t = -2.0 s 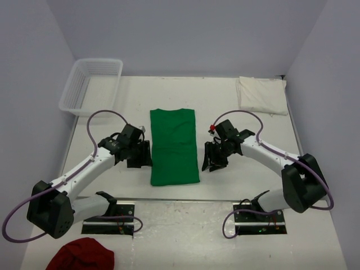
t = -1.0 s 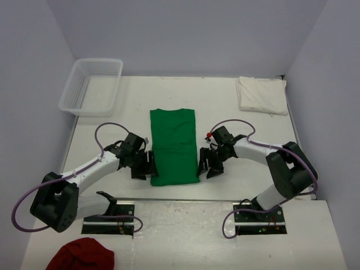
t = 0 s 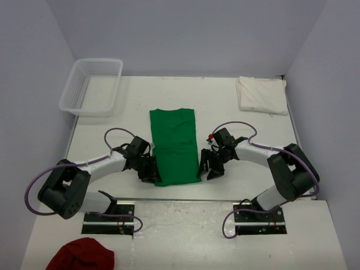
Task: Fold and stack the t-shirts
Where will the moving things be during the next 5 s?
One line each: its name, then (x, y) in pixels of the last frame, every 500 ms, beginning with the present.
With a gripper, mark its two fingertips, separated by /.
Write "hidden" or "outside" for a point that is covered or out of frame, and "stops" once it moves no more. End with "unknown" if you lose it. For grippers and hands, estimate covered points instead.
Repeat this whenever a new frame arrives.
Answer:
green t-shirt: (175, 147) (175, 147) (175, 147) (175, 147) (175, 149) (176, 155) (176, 156) (176, 148) (177, 144) (177, 143) (179, 145)
robot's left gripper: (157, 182)/(161, 181) (158, 182)/(158, 182) (158, 182)/(158, 182) (158, 182)/(158, 182) (156, 181)/(156, 181) (155, 186)/(155, 186) (153, 182)/(153, 182) (150, 153)/(150, 153) (161, 131)/(161, 131) (159, 131)/(159, 131) (159, 144)/(159, 144)
robot's right gripper: (197, 176)/(206, 179) (195, 176)/(204, 179) (192, 177)/(199, 180) (195, 179)/(197, 180) (198, 179)/(198, 179) (200, 183)/(200, 183) (205, 184)/(205, 184) (190, 138)/(190, 138) (196, 133)/(196, 133) (194, 128)/(194, 128) (205, 149)/(205, 149)

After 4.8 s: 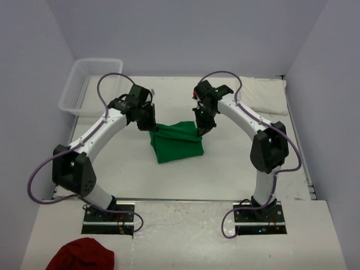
green t-shirt: (177, 142) (181, 148) (182, 159) (182, 156) (182, 151) (181, 149) (180, 147) (180, 147) (180, 147) (176, 141) (172, 133)
robot's left gripper: (157, 130)/(157, 130) (161, 165)/(161, 165) (159, 188)/(159, 188) (166, 168)/(166, 168) (163, 145)/(163, 145) (160, 142)/(163, 141) (158, 116)/(166, 116) (176, 141)/(176, 141) (179, 145)/(179, 145) (179, 136)/(179, 136) (173, 122)/(173, 122)
robot's right gripper: (199, 136)/(199, 136) (210, 165)/(210, 165) (211, 189)/(211, 189) (201, 165)/(201, 165) (198, 138)/(198, 138) (192, 136)/(204, 136) (194, 124)/(205, 124) (190, 147)/(190, 147) (191, 158)/(191, 158) stops

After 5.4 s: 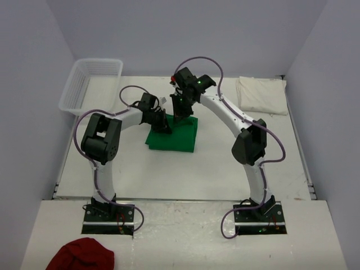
robot's left gripper: (171, 133)/(171, 133) (173, 126)/(173, 126) (172, 119)/(172, 119) (167, 117)/(167, 117) (163, 113)/(163, 113) (160, 113)/(160, 113) (160, 118)/(160, 118) (154, 115)/(154, 115) (151, 111)/(151, 111) (163, 110)/(163, 110) (169, 120)/(169, 120)
robot's right gripper: (175, 123)/(175, 123) (185, 140)/(185, 140) (183, 142)/(183, 142) (185, 142)/(185, 142) (182, 130)/(182, 130) (180, 128)/(180, 128) (183, 138)/(183, 138) (189, 147)/(189, 147) (187, 137)/(188, 137) (187, 121)/(205, 124) (187, 131)/(200, 136)

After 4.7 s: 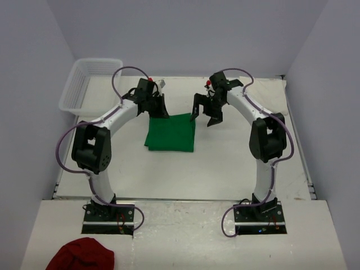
green t-shirt: (171, 133) (171, 133) (171, 133) (171, 133) (171, 133) (170, 134) (170, 135) (179, 132) (193, 122) (205, 107) (211, 94)
robot's left gripper: (168, 117)/(168, 117) (168, 123)/(168, 123) (166, 130)/(166, 130) (166, 130)/(166, 130) (166, 130)/(166, 130) (166, 131)/(166, 131) (166, 134)/(166, 134) (164, 129)/(166, 129) (165, 124)/(168, 124) (168, 132)/(171, 132) (166, 142)/(169, 142)
robot's right gripper: (191, 121)/(207, 126) (186, 132)/(200, 138) (186, 131)/(200, 137) (178, 131)/(192, 137) (180, 135)/(192, 142) (181, 135)/(190, 141) (186, 139)/(187, 139) (197, 135)/(198, 135) (206, 119)/(206, 119) (218, 101)/(218, 101) (225, 91)/(225, 91)

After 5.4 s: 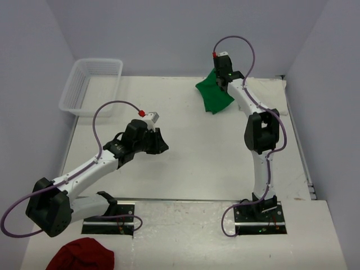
green t-shirt: (215, 92) (222, 83) (224, 87) (237, 86) (241, 88) (248, 89) (250, 90) (253, 90) (256, 89) (259, 92) (261, 93)
robot's right gripper: (230, 84)/(231, 84) (235, 75)/(235, 75) (239, 78)/(239, 78) (251, 77)/(251, 77) (255, 82)/(255, 82) (263, 85)/(263, 85) (267, 85)/(267, 85) (270, 85)/(271, 85) (275, 83)/(275, 83) (275, 91)/(275, 91) (274, 91)/(280, 91)

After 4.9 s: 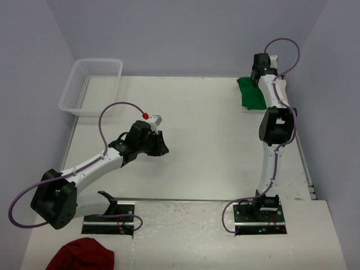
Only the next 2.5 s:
robot's left gripper: (165, 150)/(168, 151) (163, 151)/(166, 152) (163, 152)/(166, 152) (162, 142)/(166, 142) (157, 138)/(160, 138) (147, 135)/(156, 135)
robot's right gripper: (275, 91)/(275, 91) (271, 87)/(288, 87) (254, 73)/(254, 73) (241, 97)/(241, 97) (244, 84)/(244, 84) (237, 92)/(241, 92)

